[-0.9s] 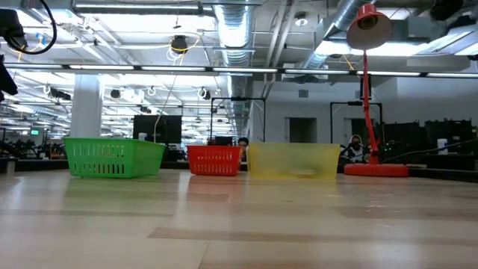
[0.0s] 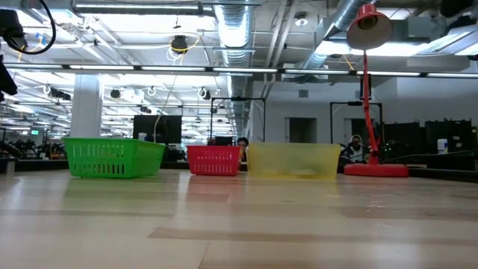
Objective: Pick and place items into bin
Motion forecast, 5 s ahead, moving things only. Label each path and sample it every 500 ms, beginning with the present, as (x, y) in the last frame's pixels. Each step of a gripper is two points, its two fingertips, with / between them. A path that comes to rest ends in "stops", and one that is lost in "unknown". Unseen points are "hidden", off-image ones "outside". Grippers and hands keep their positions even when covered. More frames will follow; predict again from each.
robot's left gripper: (13, 94)/(12, 90) (13, 94)/(12, 90) (14, 94)/(12, 90) (14, 94)/(11, 90) (14, 94)/(11, 90) (14, 94)/(12, 90) (14, 94)/(11, 90) (14, 94)/(11, 90) (14, 94)/(11, 90) (13, 87)/(20, 81) outside
robot's right gripper: outside outside (437, 5)/(455, 16) (413, 19)/(428, 27) (375, 51)/(382, 64) (364, 54)/(370, 65) (363, 83)/(365, 93) (362, 89)/(365, 97) stops

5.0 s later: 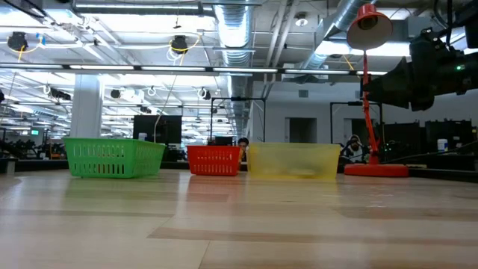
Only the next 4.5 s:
robot's left gripper: outside (130, 34)/(126, 24) (131, 44)/(126, 35) (132, 75)/(128, 65) stops

